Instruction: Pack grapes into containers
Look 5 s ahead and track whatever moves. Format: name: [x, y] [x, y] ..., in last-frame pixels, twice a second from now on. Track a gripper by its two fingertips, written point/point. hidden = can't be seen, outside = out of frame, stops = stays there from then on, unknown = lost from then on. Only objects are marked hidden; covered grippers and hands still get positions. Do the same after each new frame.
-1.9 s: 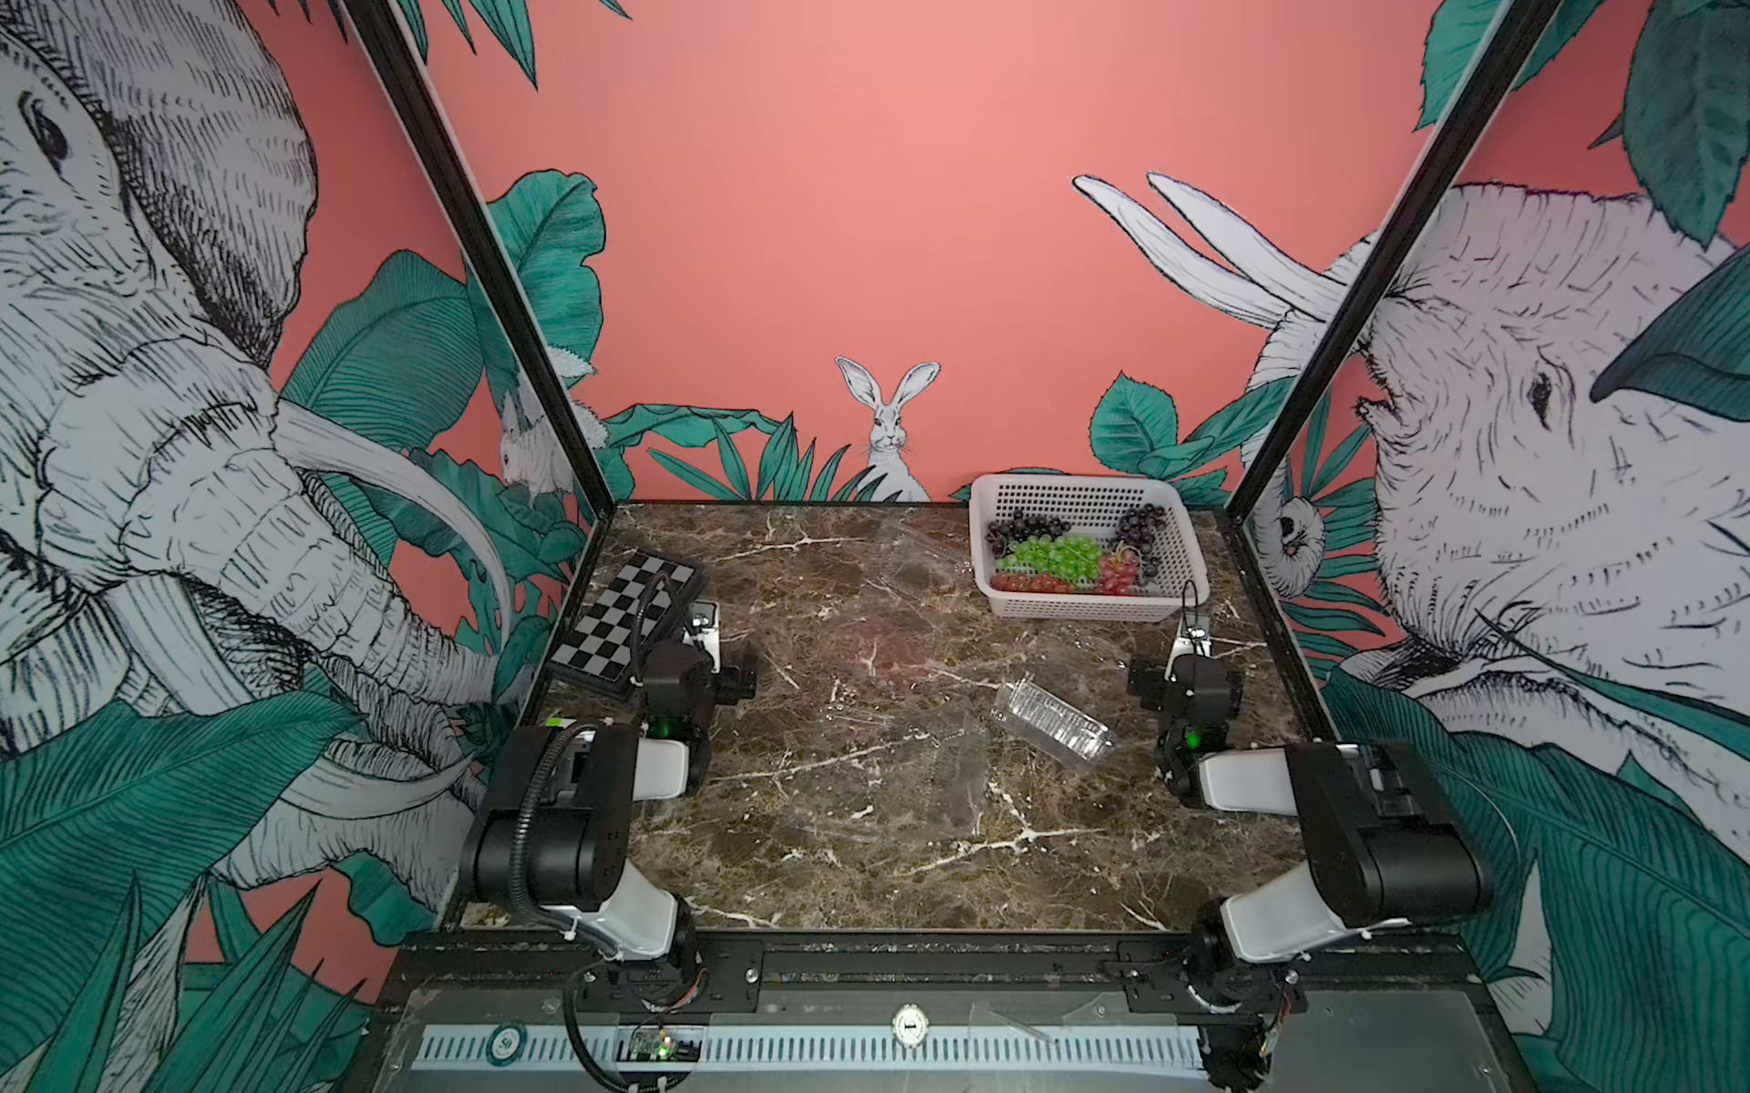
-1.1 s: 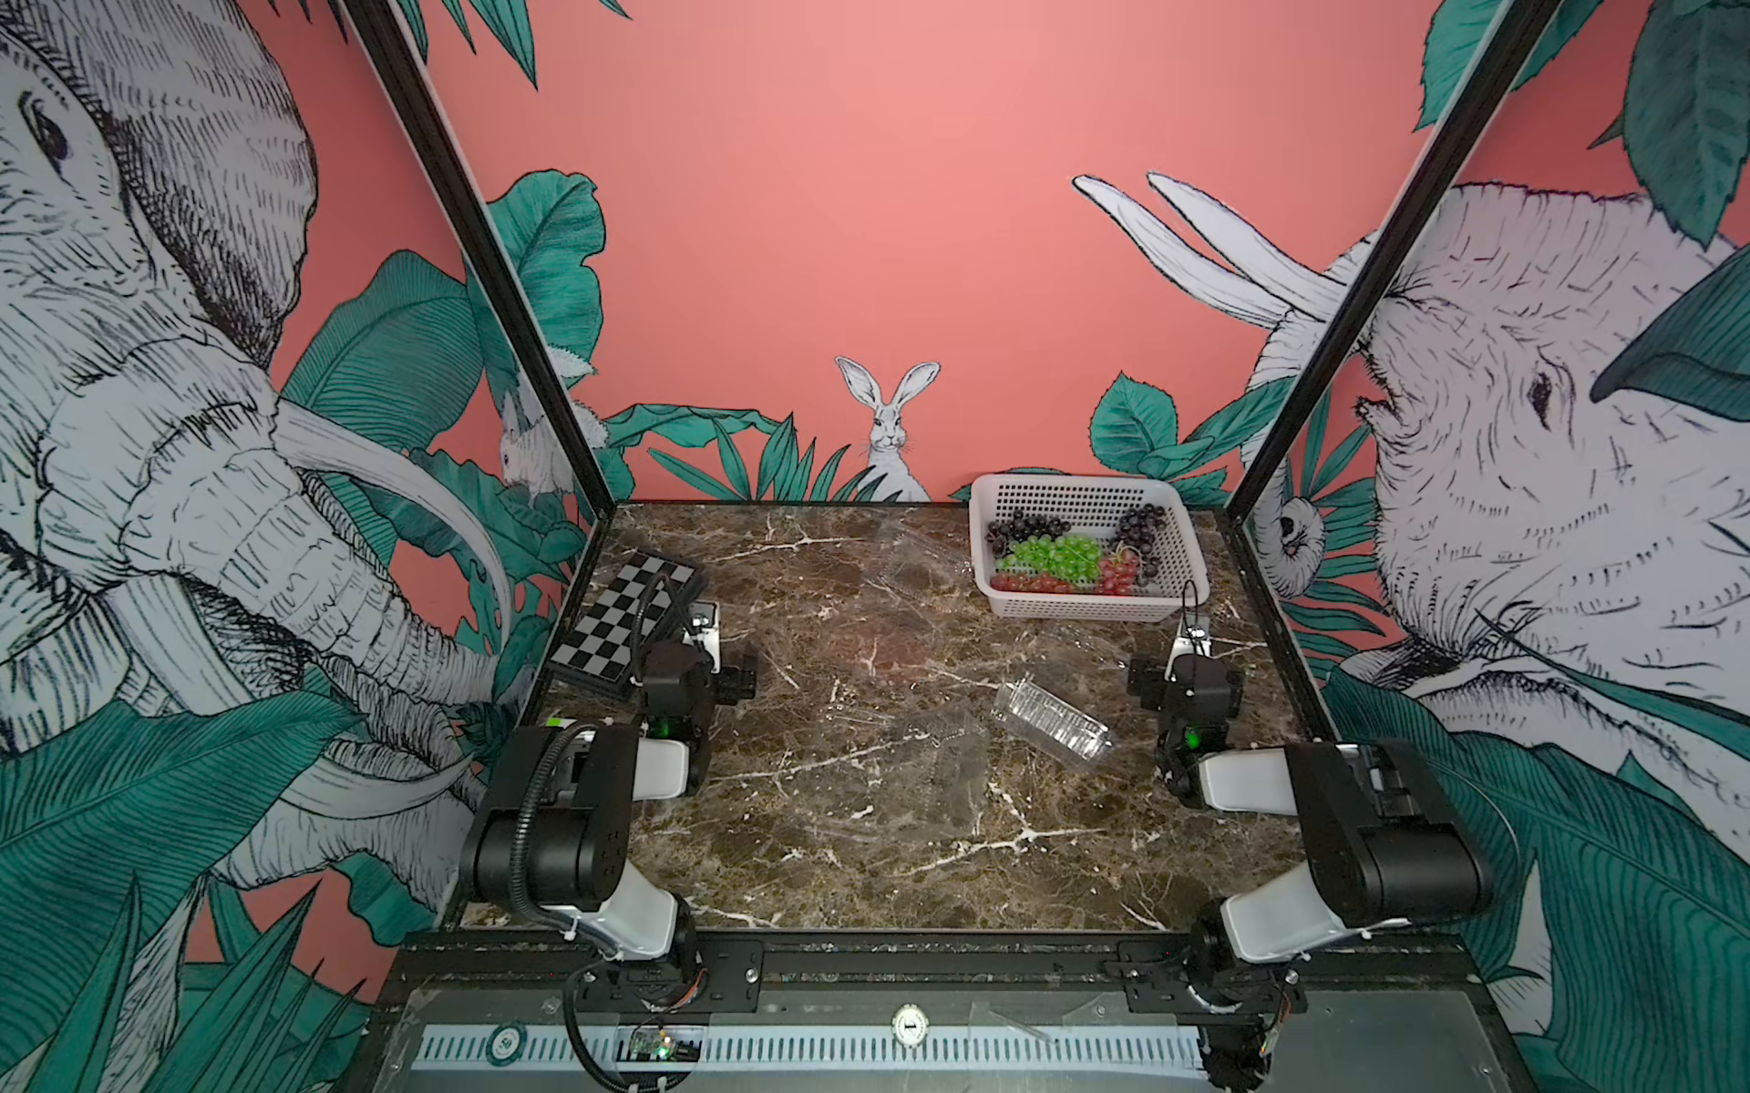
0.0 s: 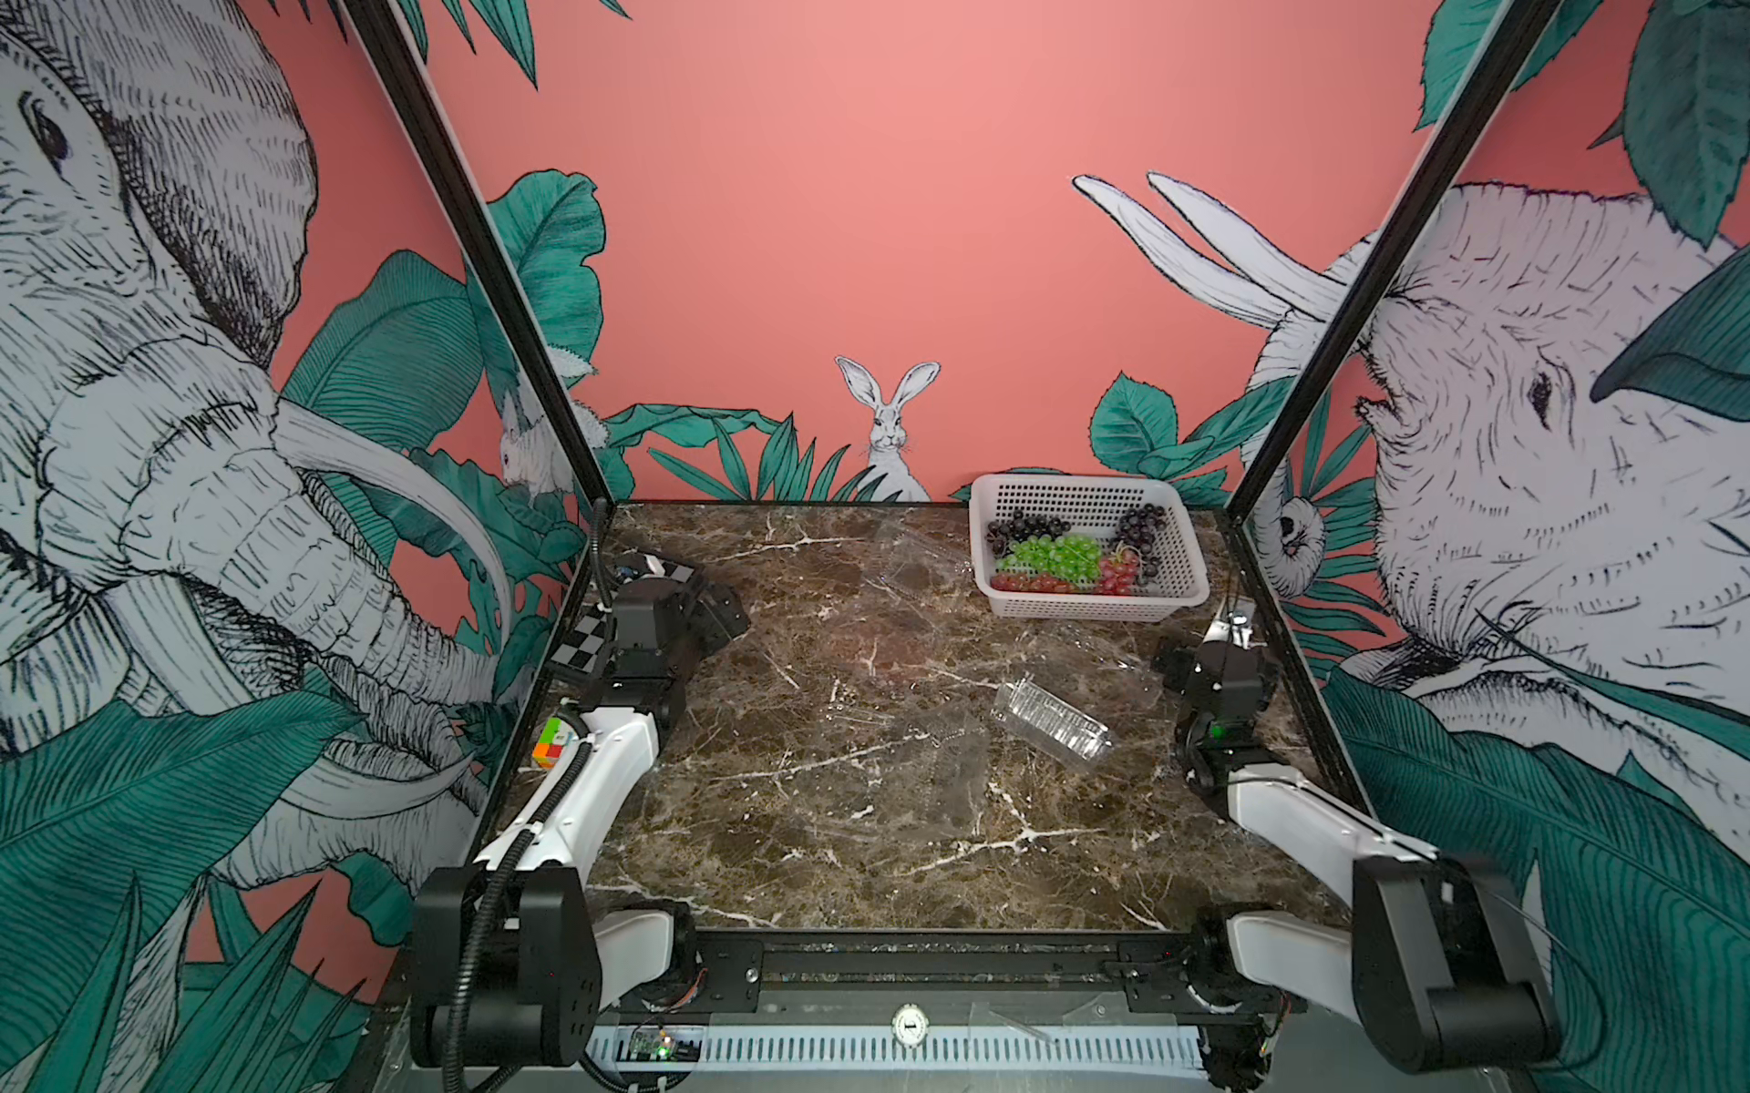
clear clamshell container: [924, 781] [924, 781] [924, 781] [924, 781] [924, 781] [924, 781] [924, 781] [924, 781] [924, 781] [924, 781] [837, 775]
robot's left gripper: [679, 627]/[733, 593] [782, 654]/[833, 624] [795, 678]/[836, 638] [807, 682]/[845, 639] [811, 671]/[845, 626] [803, 665]/[837, 620] [774, 665]/[805, 618] [762, 641]/[803, 599] [822, 735]/[872, 699] [837, 759]/[884, 721] [803, 696]/[843, 656]
robot's right gripper: [1180, 627]/[1250, 649] [1159, 623]/[1221, 657] [1005, 560]/[1072, 558] [918, 549]/[968, 525] [900, 558]/[934, 535] [898, 550]/[921, 542] [882, 595]/[903, 596] [862, 549]/[921, 545] [923, 587]/[985, 581] [958, 596]/[1020, 593] [956, 606]/[1018, 605]

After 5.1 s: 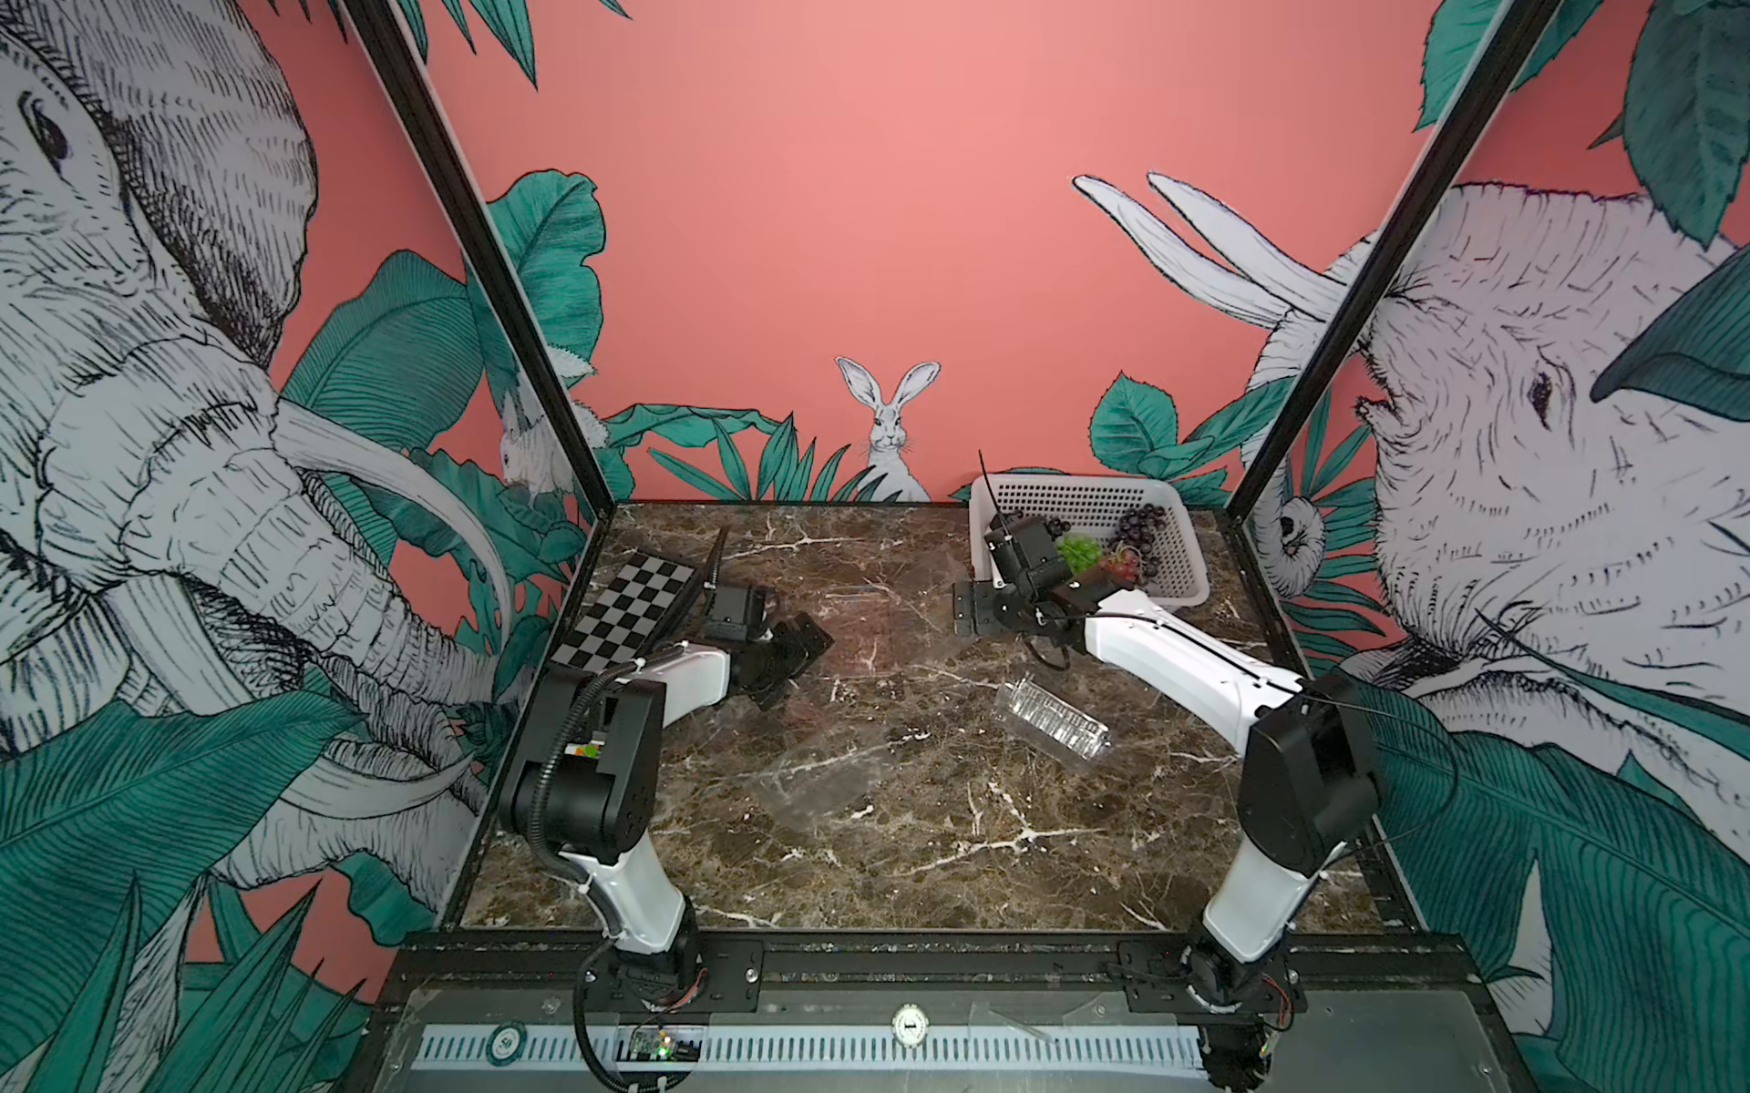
white plastic basket: [1086, 544] [1086, 544] [1086, 544] [1086, 544] [1086, 544] [1086, 544] [1086, 544] [1095, 543] [1148, 571] [1189, 604] [1187, 590]
clear clamshell container: [1055, 721] [1054, 724] [1053, 727] [953, 711] [897, 700] stops
clear clamshell container: [815, 773] [779, 749] [744, 724] stops
clear clamshell container: [864, 631] [864, 631] [864, 631] [841, 612] stops
red grape bunch: [1113, 574] [1113, 574] [1113, 574] [1113, 574] [1113, 574] hidden hidden hidden hidden [1159, 650] [1161, 637]
red grape bunch: hidden hidden [1028, 582] [1028, 582] [1028, 582] hidden [1028, 582] [1028, 577] hidden [1132, 604] [1130, 592]
green grape bunch: [1055, 557] [1055, 557] [1055, 557] [1055, 557] [1055, 557] hidden hidden hidden hidden [1170, 612] hidden
dark purple grape bunch: [1137, 536] [1137, 536] [1137, 536] [1137, 536] [1137, 536] [1137, 536] [1138, 535] [1148, 536] [1220, 587] hidden hidden
robot's left gripper: [791, 684]/[830, 643] [768, 647]/[805, 605] [778, 608]/[813, 566] [776, 612]/[812, 570] [767, 613]/[804, 571] [823, 597]/[864, 561] [847, 598]/[889, 563] [849, 604]/[891, 569] [863, 617]/[907, 584] [877, 621]/[922, 589] [875, 624]/[921, 593]
robot's right gripper: [955, 606]/[1016, 604] [984, 635]/[1045, 638] [972, 676]/[1027, 691] [877, 668]/[927, 684] [824, 642]/[877, 651] [986, 578]/[1049, 559] [1019, 621]/[1061, 590] [1045, 603]/[1069, 587] [1070, 592]/[1083, 587] [1089, 580]/[1098, 579] [1087, 568]/[1092, 567]

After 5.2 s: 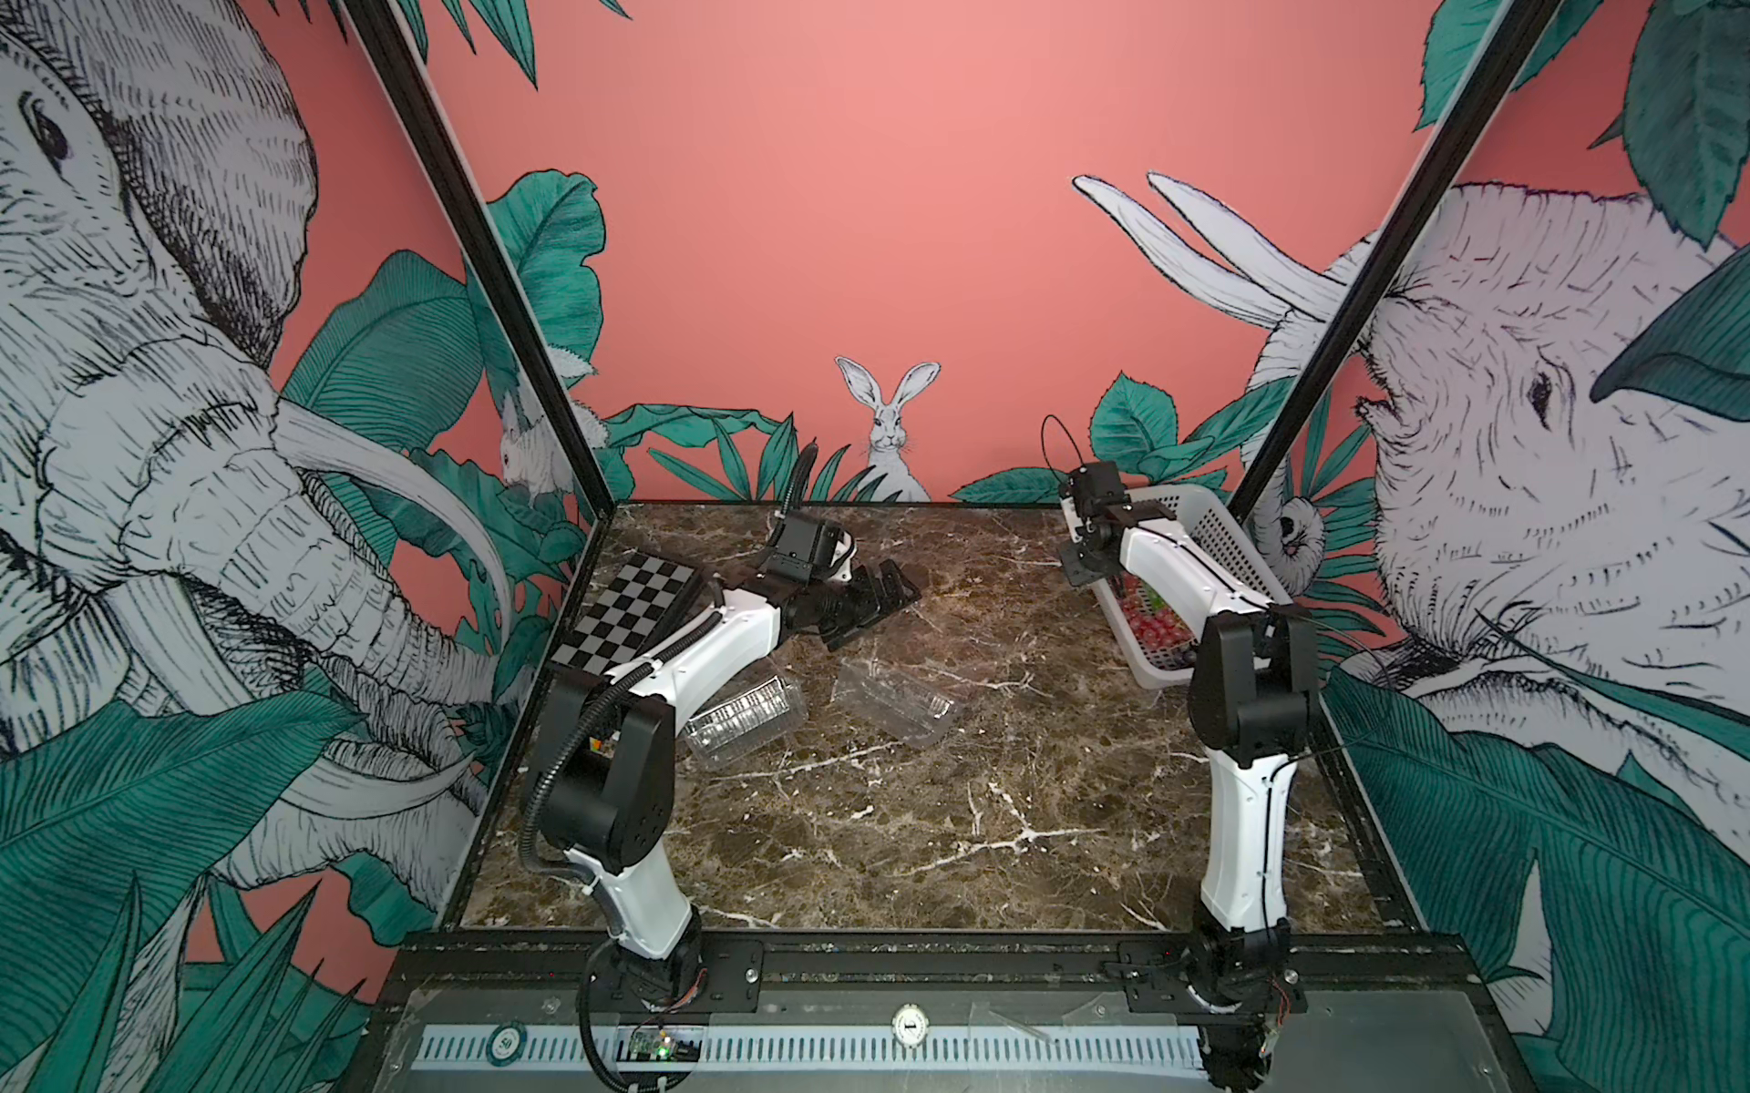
clear clamshell container: [897, 700] [897, 700] [897, 700] [897, 700] [897, 700] [899, 700] [936, 685] [974, 664] [984, 661] [987, 675] [991, 686]
clear clamshell container: [842, 604] [842, 604] [842, 604] [842, 604] [842, 604] [829, 599] [806, 591] stops
robot's left gripper: [873, 626]/[920, 595] [874, 615]/[921, 585] [864, 619]/[915, 593] [839, 615]/[898, 599] [843, 642]/[900, 624] [863, 640]/[915, 616] [861, 635]/[909, 606] [848, 626]/[894, 595] [871, 628]/[918, 599] [900, 644]/[948, 616] [909, 667]/[957, 639]
robot's right gripper: [1087, 564]/[1092, 562] [1095, 562]/[1100, 560] [1087, 559]/[1121, 554] [1000, 596]/[1061, 598] [977, 691]/[1025, 693] [967, 675]/[995, 677] [977, 640]/[987, 640] [987, 580]/[1000, 580] [1008, 579]/[1045, 579] [1034, 696]/[1065, 697] [1031, 700]/[1051, 705]

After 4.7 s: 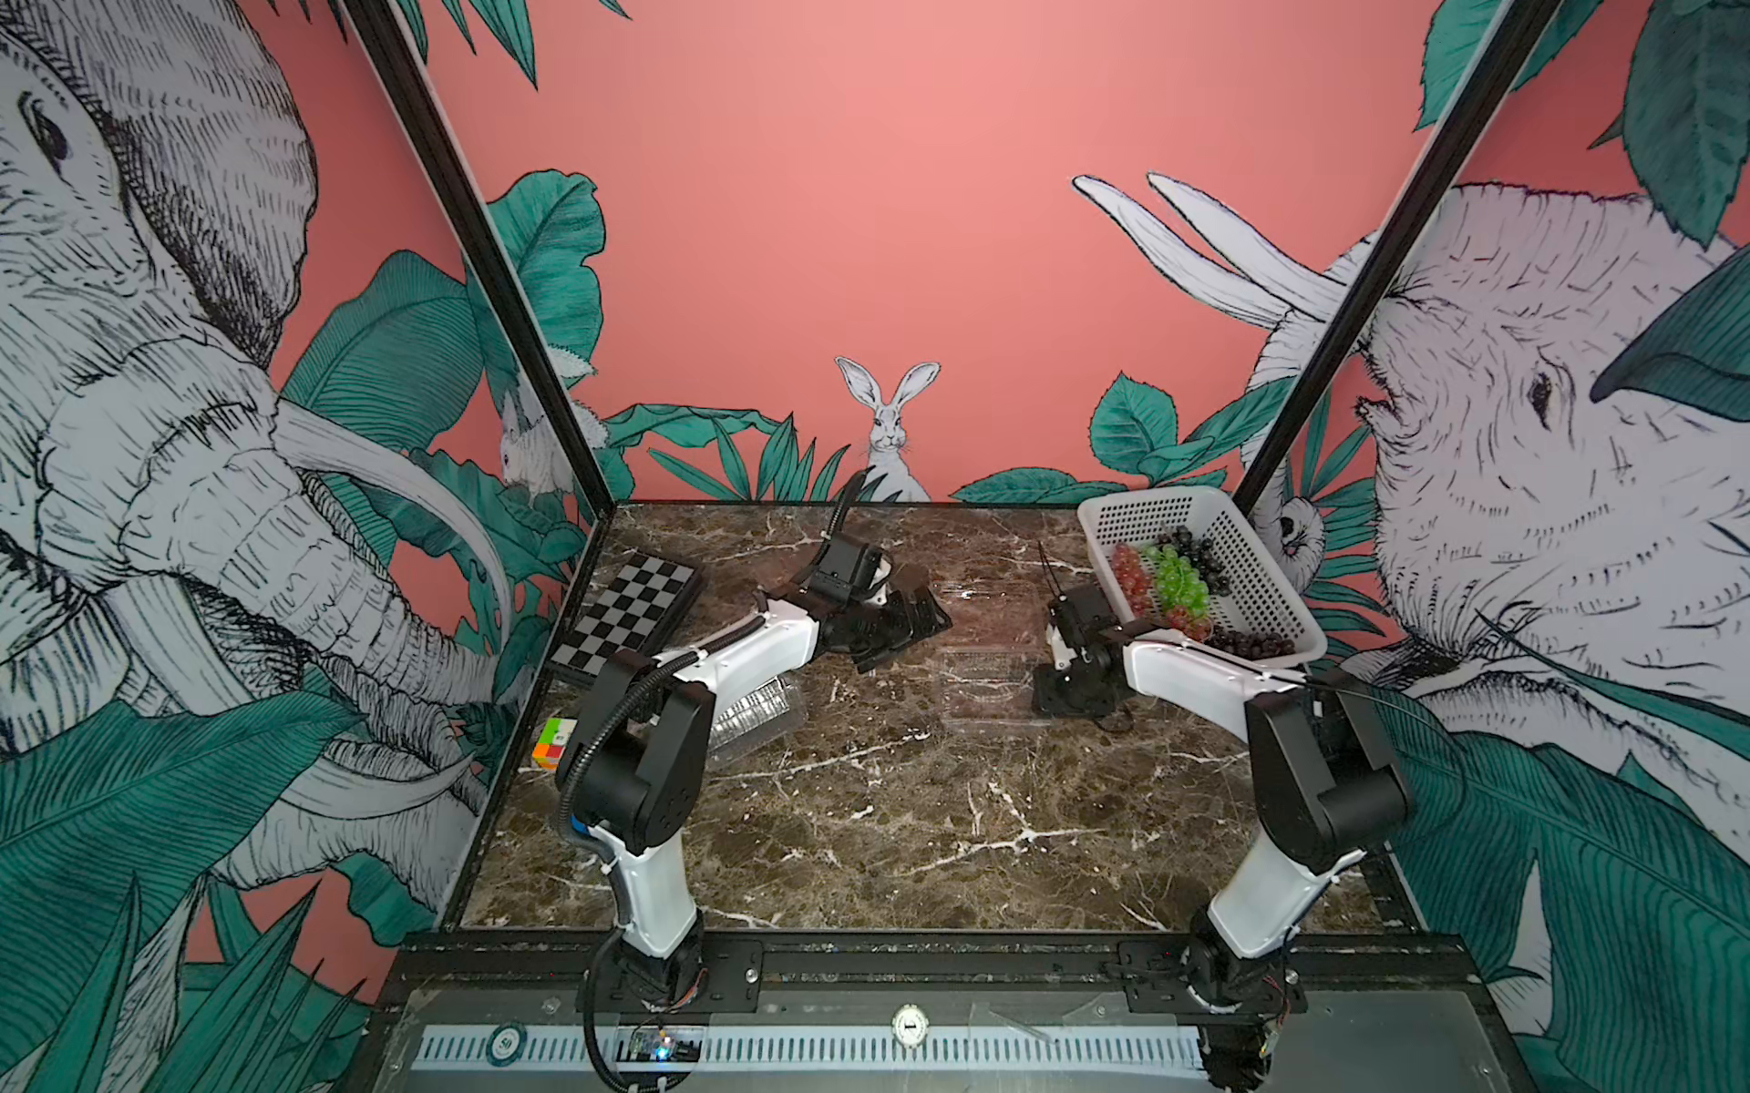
clear clamshell container: [990, 683] [993, 689] [982, 626] [972, 583] [966, 569] [967, 584] [968, 598] [971, 609] [971, 626] [976, 631] [978, 640]
red grape bunch: [1170, 631] [1170, 631] [1170, 631] hidden hidden hidden [1170, 631] [1170, 631] [1170, 631] [1165, 628] [1133, 588]
robot's left gripper: [903, 652]/[951, 624] [911, 667]/[960, 639] [918, 656]/[966, 627] [926, 654]/[973, 625] [926, 651]/[972, 623] [923, 612]/[973, 590] [945, 557]/[995, 537] [950, 583]/[999, 563] [957, 632]/[1007, 612] [977, 633]/[1026, 611] [991, 634]/[1042, 613]
robot's right gripper: [1033, 706]/[1062, 709] [1035, 678]/[1043, 680] [1022, 626]/[1023, 626] [1012, 599]/[1022, 600] [1003, 587]/[1038, 590] [1086, 538]/[1147, 550] [1174, 580]/[1223, 600] [1183, 597]/[1200, 606] [1190, 599]/[1190, 599] [1180, 594]/[1180, 594] [1154, 549]/[1154, 549]

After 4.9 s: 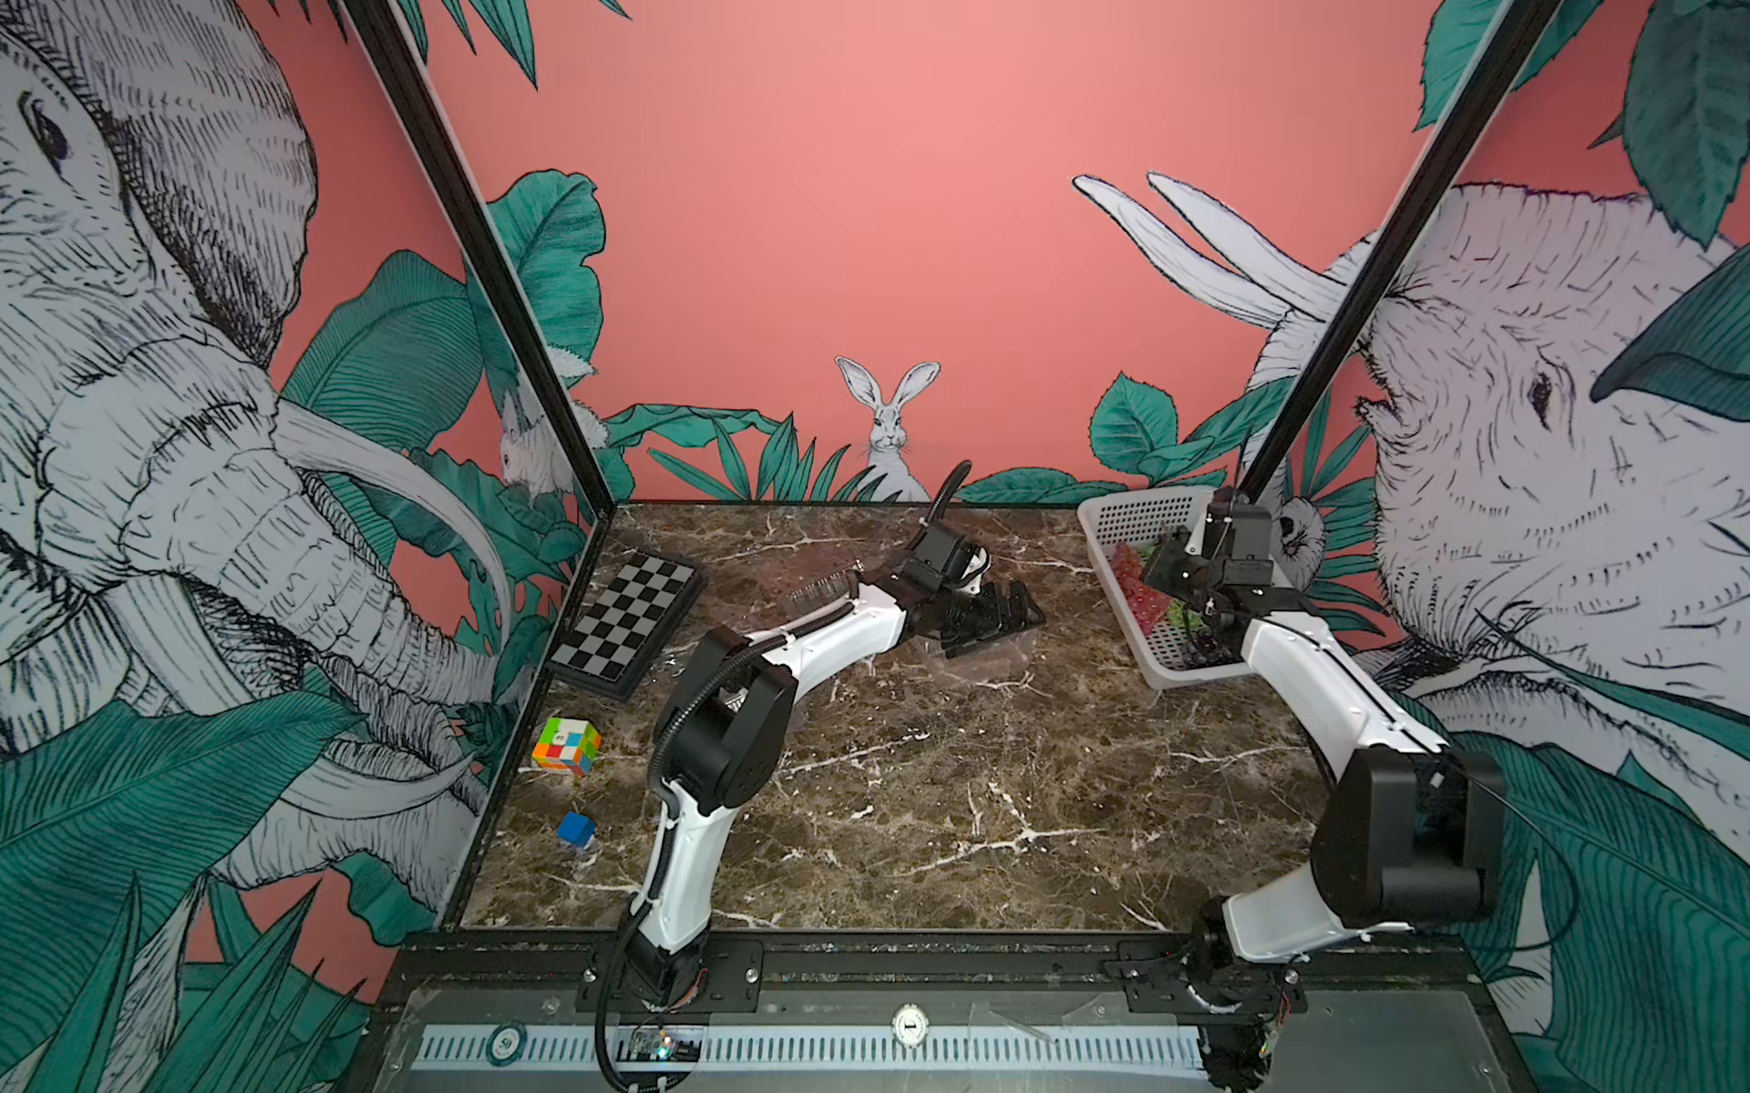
clear clamshell container: [979, 639] [976, 642] [976, 642] [975, 654] [974, 665] [976, 672] stops
red grape bunch: [1146, 601] [1080, 536] [990, 563] [976, 625] [966, 675] stops
robot's left gripper: [992, 638]/[1043, 617] [951, 595]/[1000, 570] [906, 620]/[951, 589] [896, 628]/[939, 595] [897, 640]/[940, 606] [898, 654]/[941, 620] [898, 656]/[941, 622] [899, 656]/[941, 622] [905, 644]/[948, 612] [935, 622]/[983, 595] [982, 602]/[1032, 581]
robot's right gripper: [1159, 557]/[1159, 557] [1108, 484]/[1108, 484] [1003, 514]/[1003, 514] [973, 605]/[973, 605] [982, 656]/[982, 656] [993, 667]/[993, 667] [1008, 666]/[1008, 666] [996, 647]/[1017, 650] [1000, 614]/[1055, 616] [1110, 574]/[1168, 592] [1146, 576]/[1178, 593]

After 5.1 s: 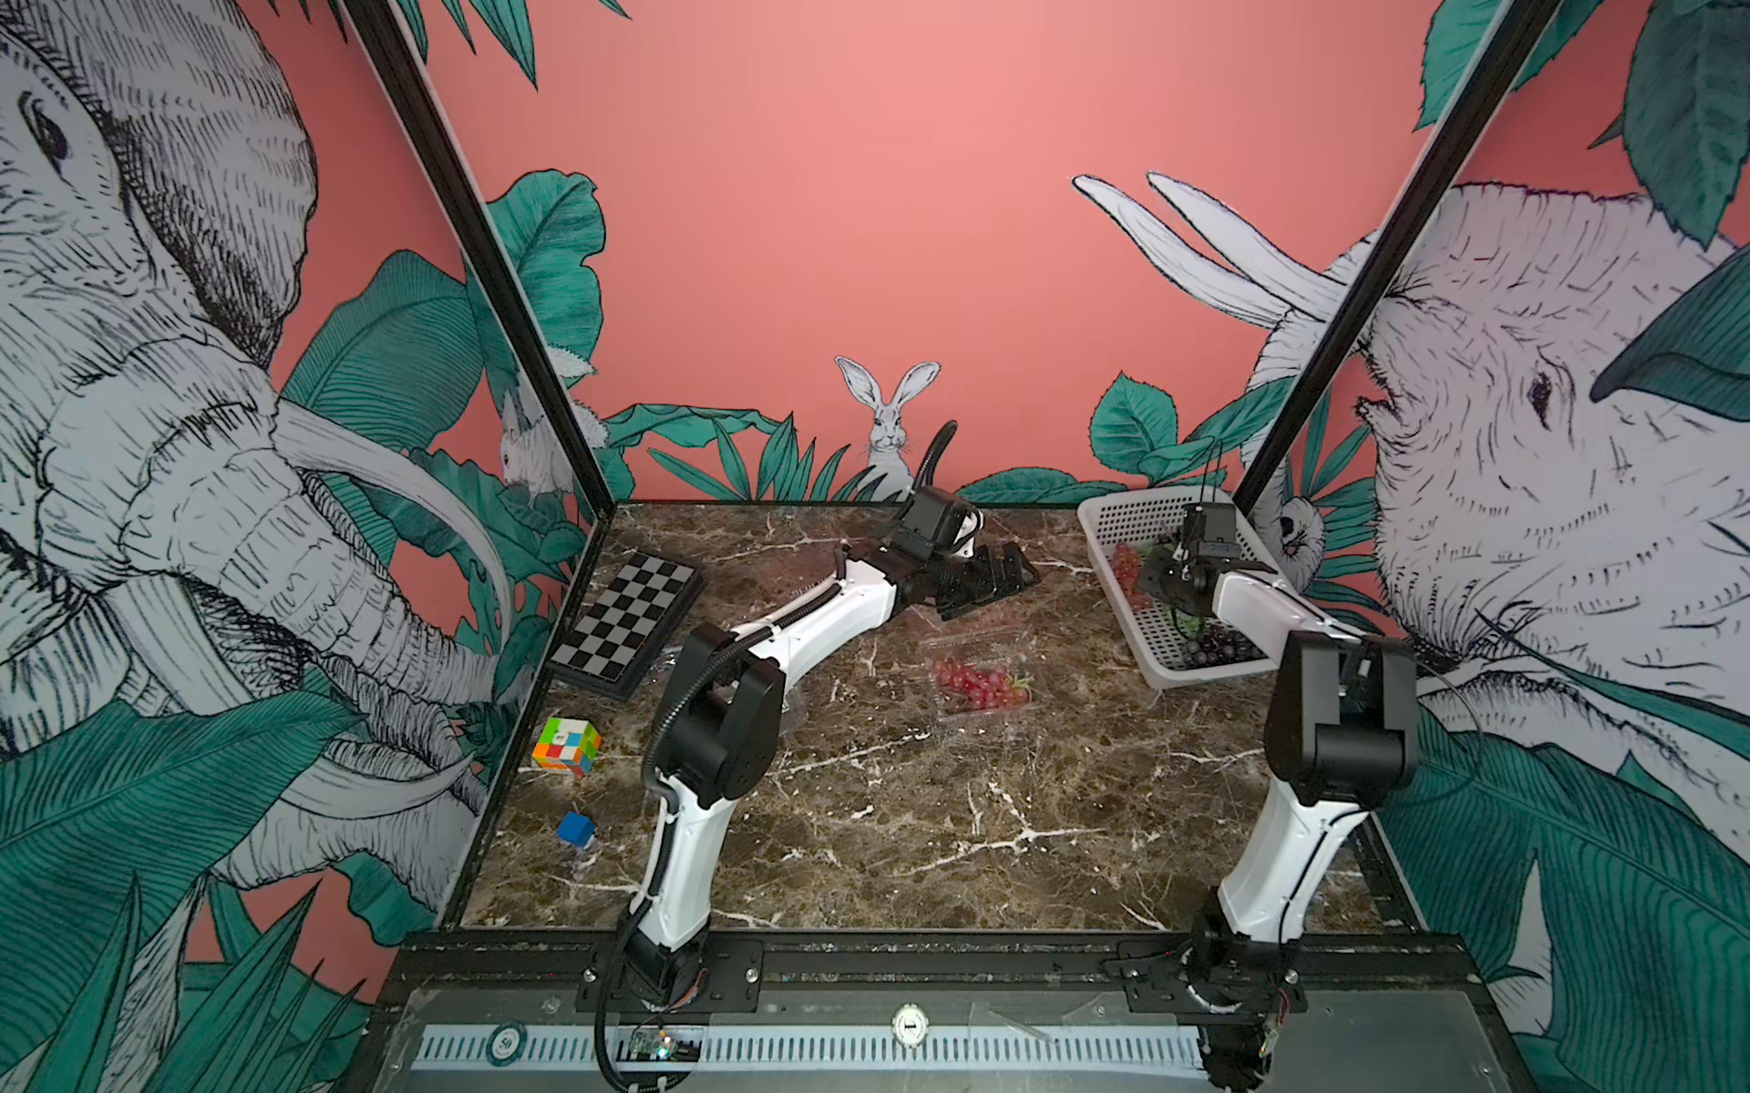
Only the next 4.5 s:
red grape bunch: [1129, 574] [1129, 571] [1126, 568] [1125, 568] [1130, 580] [1125, 575] [1088, 571] [1029, 644] [1004, 668] [985, 669]
robot's left gripper: [989, 598]/[1039, 578] [991, 602]/[1042, 582] [999, 613]/[1050, 594] [999, 617]/[1051, 598] [988, 628]/[1040, 610] [977, 624]/[1031, 608] [951, 627]/[1004, 611] [912, 638]/[964, 620] [904, 647]/[955, 628] [896, 649]/[946, 628]
robot's right gripper: [1143, 572]/[1170, 587] [1141, 581]/[1150, 587] [1126, 576]/[1138, 587] [1125, 574]/[1129, 578] [1134, 576]/[1136, 577] [1143, 569]/[1144, 570] [1101, 552]/[1102, 553] [1033, 621]/[1035, 621] [1017, 650]/[1018, 651] [995, 649]/[999, 651]

